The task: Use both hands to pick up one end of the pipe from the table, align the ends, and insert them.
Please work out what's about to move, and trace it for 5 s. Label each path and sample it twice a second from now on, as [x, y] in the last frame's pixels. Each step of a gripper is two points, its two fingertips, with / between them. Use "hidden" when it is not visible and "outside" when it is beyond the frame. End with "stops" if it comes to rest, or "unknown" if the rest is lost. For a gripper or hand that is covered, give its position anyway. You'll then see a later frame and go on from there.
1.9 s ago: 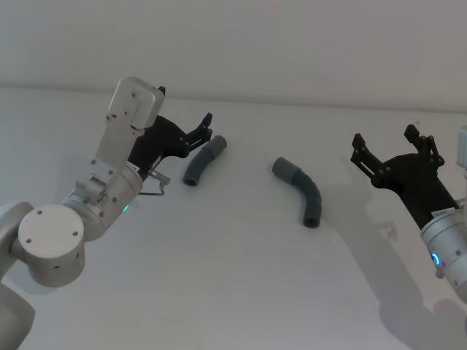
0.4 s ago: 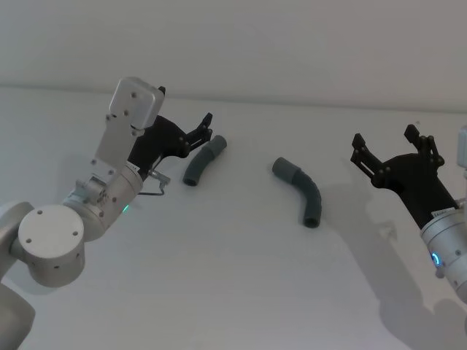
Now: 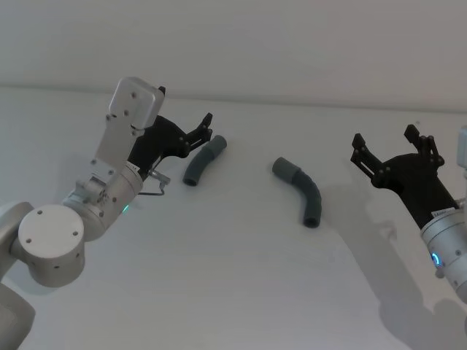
robot's left gripper: [165, 90]/[209, 117] [165, 90]/[209, 117] [167, 90]/[211, 117] [172, 104]/[214, 128] [164, 121]/[206, 144] [159, 133]/[200, 158] [172, 132]/[210, 157] [180, 134]/[216, 158] [185, 137]/[220, 160] [193, 135]/[228, 159] [194, 137]/[229, 160]
robot's right gripper: [357, 136]/[408, 126] [357, 136]/[408, 126] [356, 137]/[407, 126] [345, 143]/[395, 133] [322, 150]/[369, 139] [304, 160]/[349, 149] [292, 169]/[336, 158] [287, 174]/[331, 163] [285, 180]/[328, 169] [287, 187]/[329, 176] [283, 191]/[325, 180]

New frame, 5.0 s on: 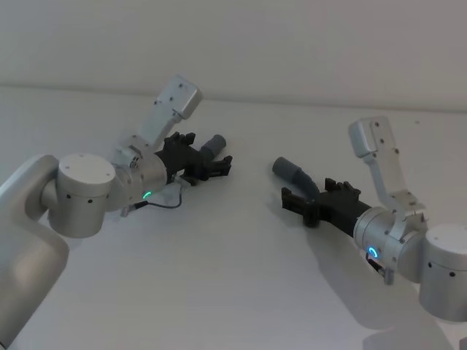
gray hose with white connector: [205, 156] [204, 155] [204, 155] [204, 155] [204, 155] [204, 155] [204, 153] [212, 131] [221, 115] [230, 106] [238, 106]
curved gray hose with socket: [301, 187] [301, 187] [301, 187] [299, 188] [297, 189] [298, 191] [302, 187] [330, 165] [368, 146] [388, 133] [369, 136]
robot's left gripper: [194, 137]/[229, 160] [193, 138]/[228, 161] [193, 138]/[228, 162] [195, 140]/[225, 161] [202, 145]/[216, 155] [203, 146]/[215, 155] [203, 143]/[215, 152] [211, 121]/[222, 132] [225, 97]/[234, 113] [239, 92]/[244, 112] [248, 93]/[249, 115]
robot's right gripper: [283, 191]/[325, 180] [281, 192]/[323, 181] [281, 192]/[322, 181] [285, 191]/[316, 182] [295, 188]/[308, 185] [299, 188]/[306, 186] [302, 183]/[309, 181] [329, 162]/[336, 160] [373, 142]/[381, 138] [391, 127]/[399, 121] [360, 135]/[366, 127]

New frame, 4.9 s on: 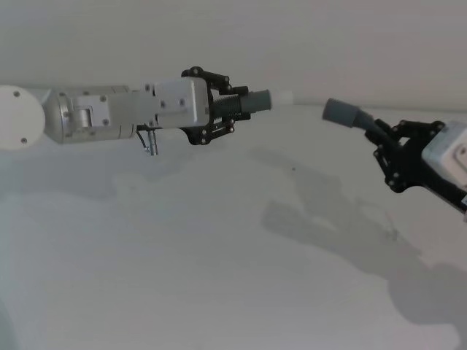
curved gray hose with socket: [373, 136] [355, 136] [346, 135] [346, 131] [349, 127] [354, 123] [356, 122] [352, 124] [353, 122] [355, 122] [358, 122]
robot's right gripper: [366, 132]/[372, 125] [344, 135]/[349, 127] [337, 132]/[342, 124] [337, 127]/[342, 118] [340, 120]/[345, 112] [349, 117]/[355, 109] [349, 120]/[354, 112] [343, 120]/[348, 112] [345, 116]/[350, 109] [344, 122]/[349, 114] [346, 122]/[351, 114]

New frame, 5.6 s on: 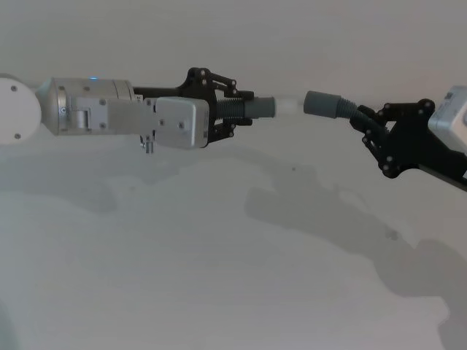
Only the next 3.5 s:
curved gray hose with socket: [360, 122] [352, 118] [346, 114] [366, 106] [364, 114] [360, 120] [352, 121] [346, 122]
robot's right gripper: [352, 119]/[357, 111] [343, 115]/[348, 107] [337, 109]/[342, 101] [357, 103]/[362, 94] [361, 111]/[366, 102] [350, 117]/[355, 109] [341, 117]/[346, 108] [334, 120]/[338, 112]

